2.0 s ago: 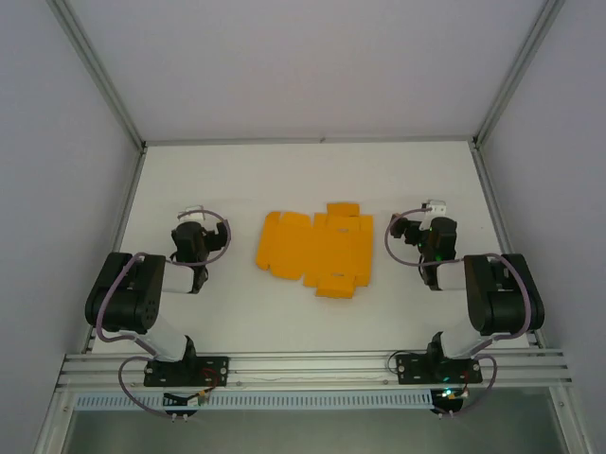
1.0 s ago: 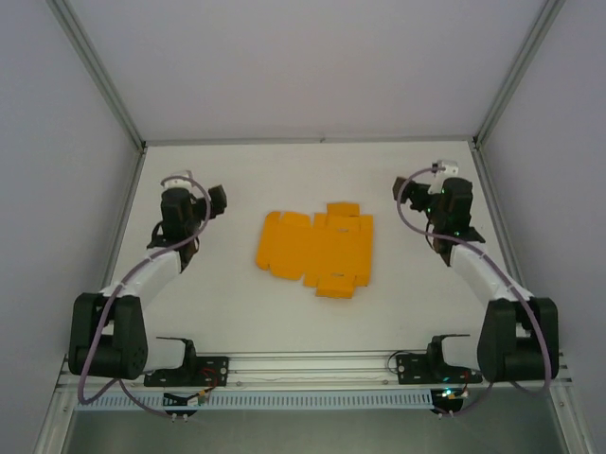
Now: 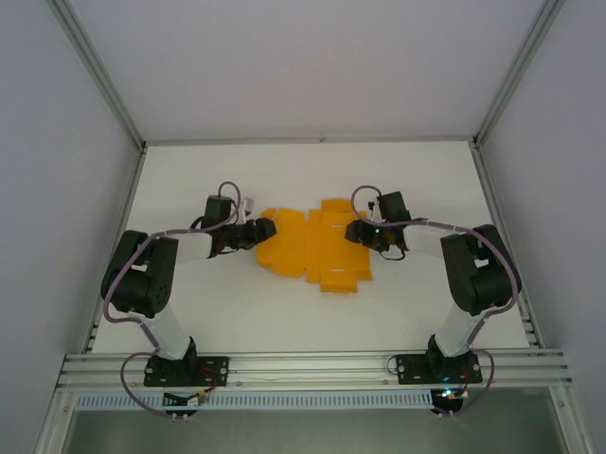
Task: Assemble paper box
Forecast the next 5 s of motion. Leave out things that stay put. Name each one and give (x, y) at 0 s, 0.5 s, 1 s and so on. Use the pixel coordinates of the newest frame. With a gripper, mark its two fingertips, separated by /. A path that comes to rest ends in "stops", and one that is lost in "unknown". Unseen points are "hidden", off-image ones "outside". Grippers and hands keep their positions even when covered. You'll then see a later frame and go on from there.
orange paper box: (317, 245) (314, 229) (323, 206) (323, 206) (319, 239) (311, 241) (309, 239) (308, 238) (308, 236) (314, 236) (319, 236)
robot's left gripper: (269, 234)/(279, 230) (274, 215)/(274, 214) (274, 191)/(274, 191) (267, 195)/(272, 193) (243, 221)/(266, 212) (261, 192)/(283, 183) (260, 203)/(292, 205) (260, 210)/(292, 213) (238, 218)/(268, 218) (253, 224)/(283, 225) (260, 227)/(291, 229)
robot's right gripper: (348, 233)/(362, 238) (361, 224)/(380, 230) (373, 215)/(386, 219) (375, 218)/(375, 218) (361, 222)/(361, 222) (340, 207)/(340, 207) (336, 204)/(336, 204) (336, 206)/(336, 206) (343, 206)/(343, 206) (341, 211)/(341, 211) (343, 211)/(343, 211)

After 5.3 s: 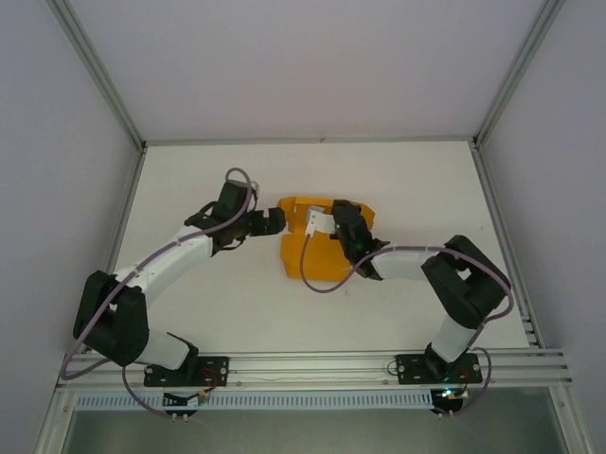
orange paper box: (322, 236) (319, 233) (321, 234) (324, 236) (327, 245) (329, 248) (327, 245) (325, 239) (322, 234) (319, 233) (320, 241)
robot's left gripper: (248, 217)/(279, 217) (226, 219)/(255, 210) (267, 216)/(284, 216) (275, 221)/(292, 223) (280, 217)/(297, 220) (290, 217)/(306, 220) (279, 226)/(296, 230) (272, 222)/(289, 227) (279, 219)/(295, 225) (292, 210)/(301, 214) (293, 211)/(294, 212)
robot's right gripper: (338, 200)/(338, 200) (333, 201)/(333, 201) (334, 202)/(334, 202) (338, 202)/(338, 202) (341, 205)/(341, 205) (343, 207)/(343, 207) (339, 200)/(339, 200) (335, 201)/(335, 201) (335, 202)/(335, 202) (333, 201)/(333, 201) (332, 217)/(339, 201)

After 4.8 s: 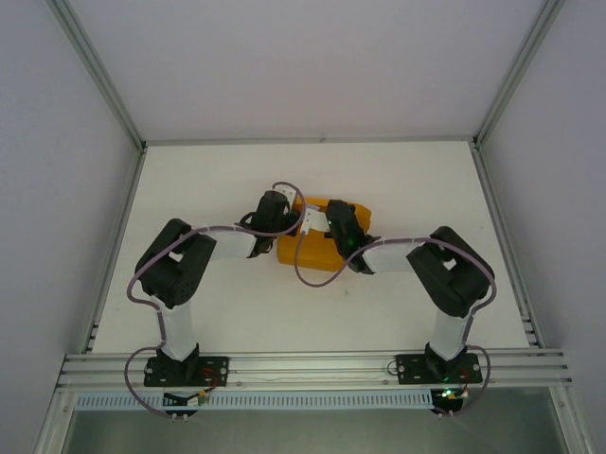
orange paper box: (317, 233) (325, 253) (327, 257) (328, 257) (327, 252) (324, 243) (322, 238) (322, 234) (322, 233) (320, 232) (318, 230)
robot's left gripper: (294, 208)/(295, 209) (304, 223)/(305, 223) (311, 229)/(312, 230) (306, 230)/(308, 231) (301, 223)/(302, 223) (296, 219)/(297, 220) (297, 216)/(298, 216) (293, 214)/(295, 214) stops
robot's right gripper: (333, 201)/(333, 201) (337, 214)/(357, 194) (328, 226)/(346, 213) (327, 227)/(343, 216) (335, 220)/(359, 211) (362, 219)/(395, 215) (350, 212)/(382, 210) (369, 233)/(402, 233) (353, 218)/(385, 214) (361, 223)/(394, 217) (378, 214)/(399, 213)

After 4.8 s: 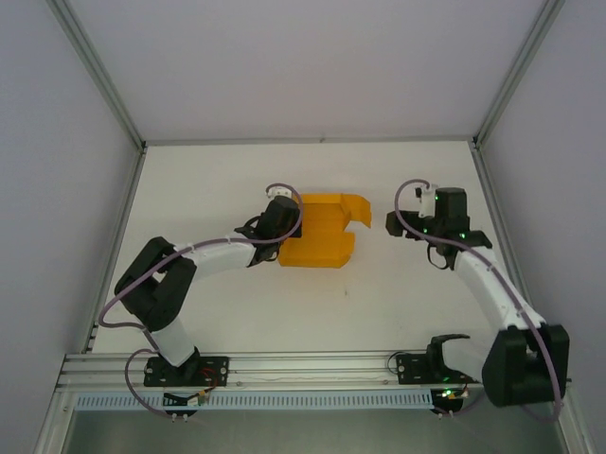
orange paper box: (318, 229) (316, 231) (312, 231) (312, 230) (312, 236) (316, 230) (321, 219) (325, 219) (329, 219) (332, 220) (335, 223)
robot's right gripper: (392, 216)/(419, 217) (356, 223)/(368, 217) (339, 217)/(346, 213) (331, 210)/(338, 206) (329, 221)/(337, 215) (330, 208)/(336, 205) (332, 197)/(339, 196) (339, 205)/(349, 201) (353, 197)/(354, 196) stops

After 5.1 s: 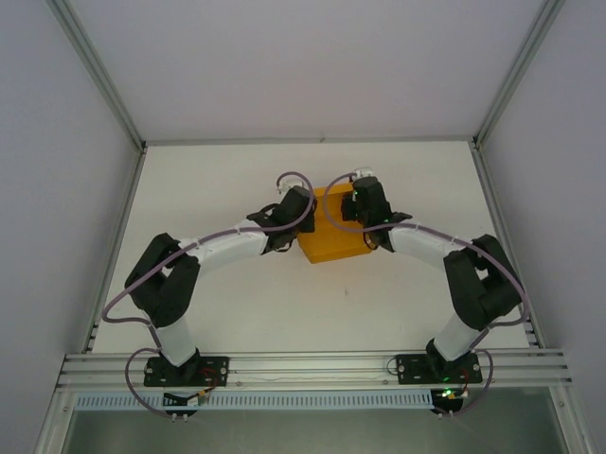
orange paper box: (335, 223) (336, 221) (333, 220) (331, 222) (329, 222) (323, 222) (305, 246) (296, 271) (311, 266) (316, 254) (316, 255)
robot's left gripper: (301, 210)/(302, 210) (308, 208)/(309, 208) (302, 211)/(303, 211) (297, 210)/(298, 210) (295, 206)/(296, 206) (295, 208)/(296, 208) (304, 210)/(305, 210) (307, 247)/(307, 249) (317, 242)/(317, 243) (322, 229)/(322, 243) (315, 191)/(328, 225)
robot's right gripper: (353, 193)/(355, 193) (358, 186)/(361, 186) (352, 188)/(362, 187) (348, 196)/(357, 195) (352, 195)/(354, 195) (346, 198)/(357, 198) (350, 205)/(383, 204) (375, 227)/(410, 232) (381, 229)/(416, 235) (386, 234)/(420, 241) (378, 232)/(411, 234)

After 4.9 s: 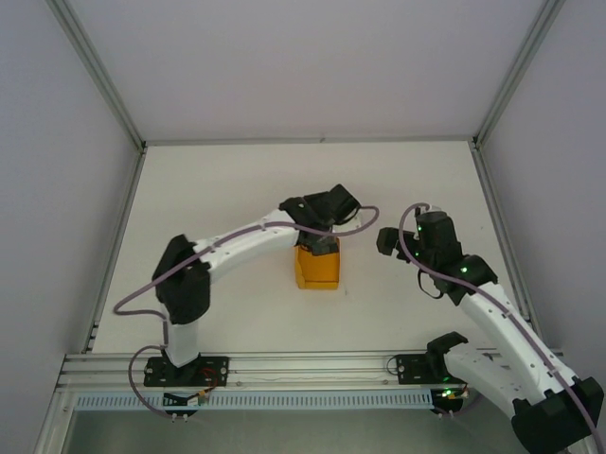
orange paper box: (316, 254) (315, 255) (315, 229) (322, 232) (324, 234) (324, 233) (323, 233) (322, 233) (321, 234) (315, 240) (313, 237)
robot's left gripper: (323, 203)/(327, 238) (217, 199)/(254, 202) (204, 225)/(239, 220) (225, 220)/(258, 216) (280, 202)/(304, 214) (293, 213)/(299, 217) (300, 212)/(300, 212) (303, 214)/(303, 214) (296, 224)/(309, 226) (266, 215)/(297, 208) (282, 241)/(300, 233)
robot's right gripper: (388, 232)/(422, 239) (324, 237)/(340, 220) (330, 231)/(335, 228) (341, 255)/(354, 256) (351, 215)/(380, 213) (351, 211)/(357, 209) (350, 208)/(351, 208) (348, 209)/(350, 210) (348, 221)/(350, 221) (341, 232)/(344, 232) (334, 248)/(345, 247)

